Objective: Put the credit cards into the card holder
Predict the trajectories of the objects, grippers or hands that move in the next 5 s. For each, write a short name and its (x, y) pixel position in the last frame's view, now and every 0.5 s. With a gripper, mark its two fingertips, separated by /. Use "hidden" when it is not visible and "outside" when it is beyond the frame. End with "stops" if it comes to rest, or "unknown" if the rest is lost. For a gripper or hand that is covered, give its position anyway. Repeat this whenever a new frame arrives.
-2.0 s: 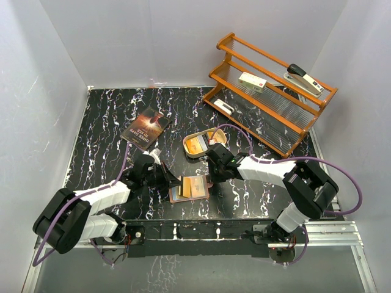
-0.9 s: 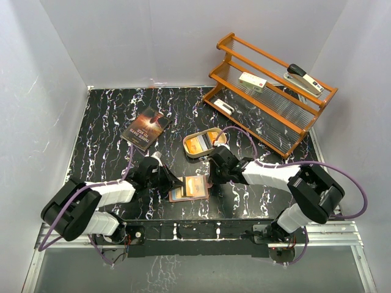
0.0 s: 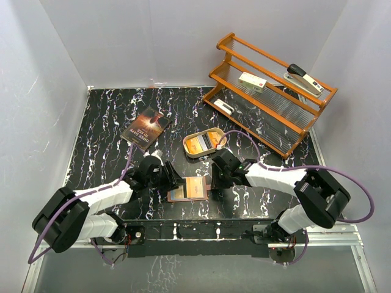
orange credit card with black stripe: (190, 188) (191, 189) (192, 189) (193, 189) (193, 189) (193, 189) (193, 189) (193, 189) (195, 188) (200, 186) hidden
robot's left gripper: (178, 186)/(185, 182) (180, 186)/(187, 182) (184, 185)/(191, 182) (188, 186)/(195, 182) (192, 186)/(198, 183) (184, 184)/(195, 180) (168, 186)/(185, 181) (163, 188)/(181, 183) (168, 187)/(183, 182) (186, 179)/(195, 173) (190, 182)/(194, 180)

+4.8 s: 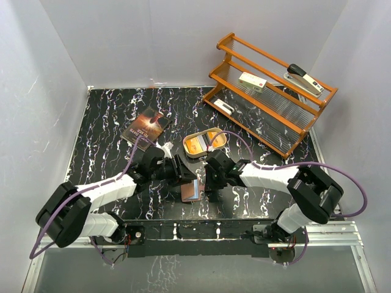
robot's left gripper: (191, 180)/(196, 177) (187, 182)/(188, 182) stops
robot's right gripper: (206, 188)/(207, 188) (204, 187)/(209, 186) (200, 185)/(205, 185) (197, 185)/(204, 184) (196, 184)/(206, 184) (192, 185)/(201, 185) (194, 186)/(200, 186) (199, 180)/(204, 180) (196, 183)/(201, 184) stops

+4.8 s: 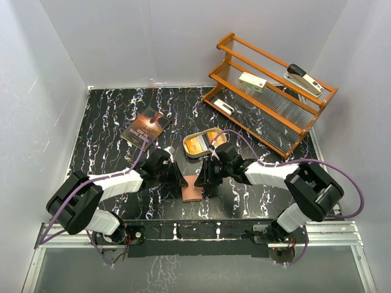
robot's right gripper: (195, 184)/(199, 184) (195, 185)/(198, 185) (194, 185)/(198, 186) (193, 185)/(196, 186) (195, 186)/(196, 186) (194, 186)/(196, 186) (195, 187)/(196, 187) (194, 185)/(196, 185) (195, 176)/(199, 176) (197, 183)/(200, 183) (196, 184)/(198, 184)

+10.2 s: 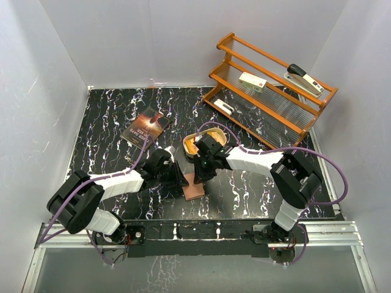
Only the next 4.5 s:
robot's left gripper: (187, 184)/(188, 184) (187, 184)/(188, 184) (187, 184)/(188, 184) (186, 184)/(188, 184) (183, 184)/(187, 183) (166, 166)/(185, 161) (155, 152)/(175, 149) (149, 161)/(169, 159) (149, 157)/(168, 154) (150, 156)/(170, 153)
robot's right gripper: (194, 182)/(196, 182) (194, 183)/(196, 183) (194, 183)/(196, 183) (195, 184)/(196, 184) (193, 184)/(194, 184) (191, 175)/(198, 174) (197, 147)/(220, 145) (201, 158)/(222, 159) stops

